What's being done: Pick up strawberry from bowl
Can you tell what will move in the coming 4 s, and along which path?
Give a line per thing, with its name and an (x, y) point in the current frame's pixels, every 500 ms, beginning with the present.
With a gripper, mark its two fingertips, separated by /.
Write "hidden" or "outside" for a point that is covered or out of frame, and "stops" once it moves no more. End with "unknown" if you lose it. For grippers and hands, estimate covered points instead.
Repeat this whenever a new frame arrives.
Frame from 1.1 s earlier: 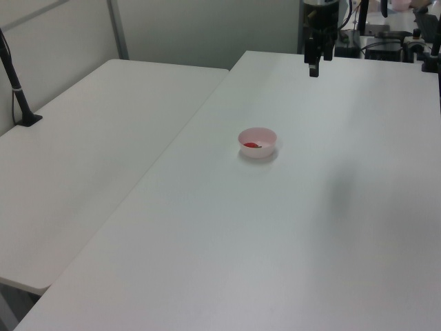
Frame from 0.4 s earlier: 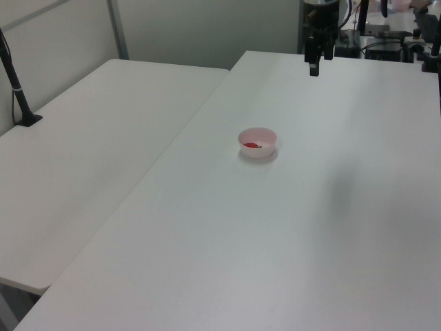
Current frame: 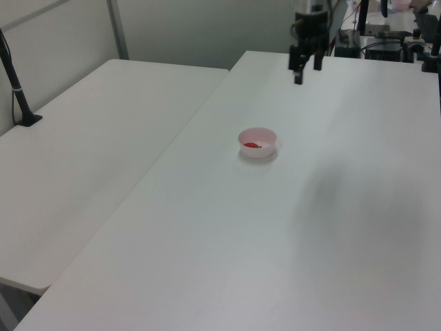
red strawberry: (252, 148) (252, 148) (252, 148) (252, 148) (255, 147) (258, 144) (270, 123) (287, 123) (329, 126)
gripper: (317, 71)/(300, 84) (288, 111)/(264, 118) (272, 130)/(250, 133) (268, 136)/(249, 138) (264, 145)/(245, 146) (261, 143)/(249, 144) (272, 120)/(261, 123) (293, 102)/(286, 106) (302, 97)/(294, 102)

